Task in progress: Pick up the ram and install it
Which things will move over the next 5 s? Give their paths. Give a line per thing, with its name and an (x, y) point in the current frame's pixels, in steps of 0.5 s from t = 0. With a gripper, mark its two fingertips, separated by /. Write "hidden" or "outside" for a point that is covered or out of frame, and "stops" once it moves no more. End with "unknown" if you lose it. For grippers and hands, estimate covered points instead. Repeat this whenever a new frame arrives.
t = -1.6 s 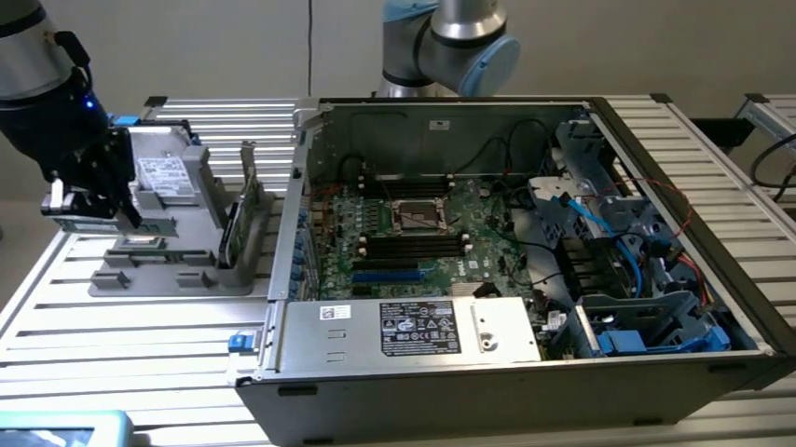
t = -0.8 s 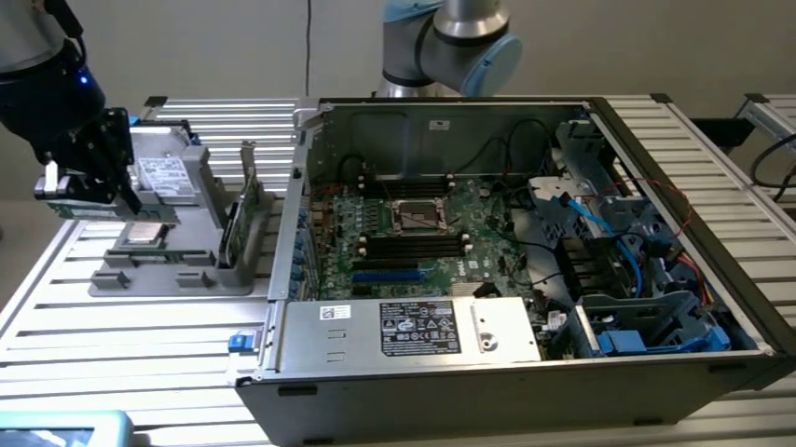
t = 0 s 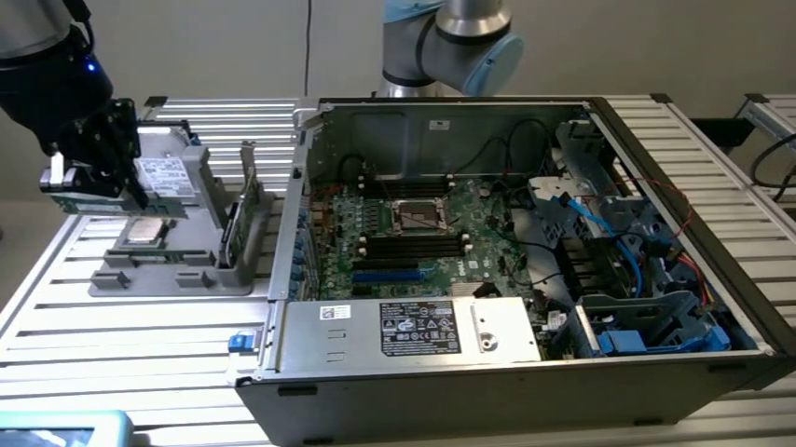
green RAM stick: (119, 205) (125, 199) (130, 193) (136, 187) (142, 181) (150, 175) (162, 171) (179, 168) (199, 166) (221, 165) (244, 163)
gripper: (138, 204)/(137, 207) (142, 199)/(141, 202) (149, 194)/(148, 197) (156, 187)/(155, 190) (164, 180)/(163, 183) (174, 173)/(172, 177) (186, 169)/(184, 172) (204, 167)/(203, 170) (224, 164)/(223, 167) (244, 163)/(243, 166) (267, 162)/(266, 165)

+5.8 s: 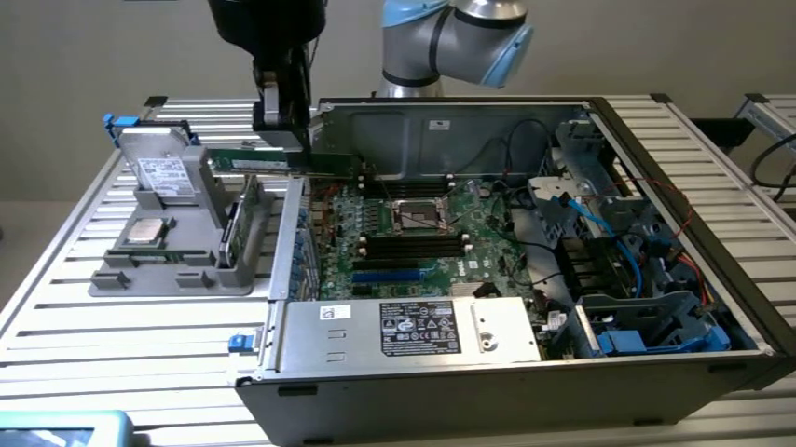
green RAM stick: (281, 161) (307, 160) (333, 158) (353, 156) (366, 155) (378, 154) (391, 153) (396, 149) (400, 146) stops
gripper: (306, 161)/(305, 164) (330, 160)/(330, 163) (353, 158)/(353, 161) (377, 156)/(377, 159) (396, 154)/(396, 157) (404, 153)/(404, 156) (411, 152)/(411, 154) (416, 148)/(416, 151) (418, 143)/(419, 145) stops

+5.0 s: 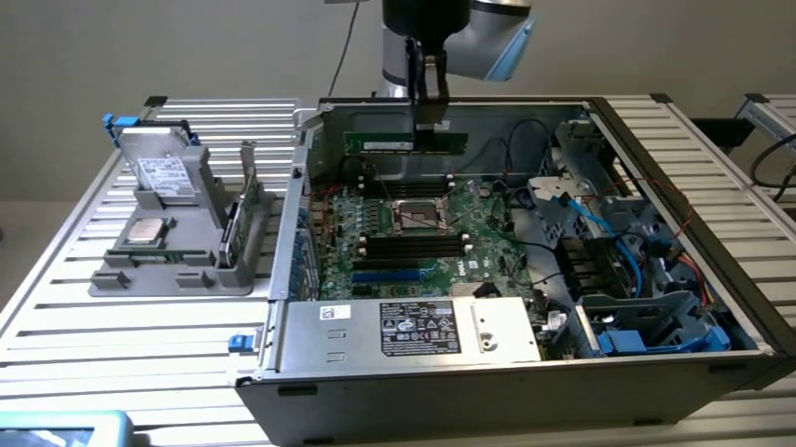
green RAM stick: (405, 143) (407, 143) (408, 144) (408, 148) (408, 153) (410, 159) (413, 165) (415, 171) (415, 177) (415, 183) (416, 187)
gripper: (423, 141)/(423, 144) (423, 141)/(424, 144) (424, 142)/(424, 144) (424, 145)/(424, 147) (423, 151)/(424, 153) (425, 157)/(426, 159) (429, 163)/(429, 165) (431, 168)/(431, 171) (431, 174)/(431, 176) (431, 180)/(431, 183) (430, 185)/(431, 188)

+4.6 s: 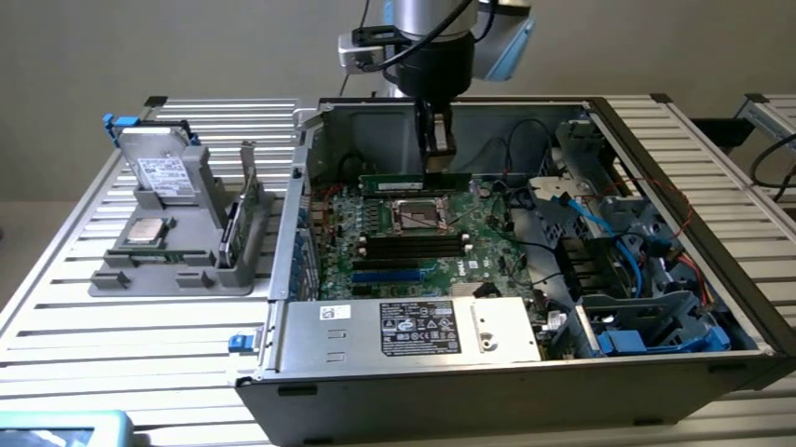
green RAM stick: (415, 184) (417, 187) (417, 191) (418, 194) (418, 198) (419, 201) (419, 205) (419, 209) (418, 213) (418, 217) (417, 221)
gripper: (431, 181)/(431, 184) (430, 186)/(431, 188) (431, 189)/(432, 191) (434, 191)/(435, 194) (435, 194)/(435, 196) (434, 198)/(435, 200) (434, 203)/(434, 205) (433, 207)/(434, 209) (433, 212)/(433, 214) (431, 216)/(431, 219) (429, 219)/(430, 221)

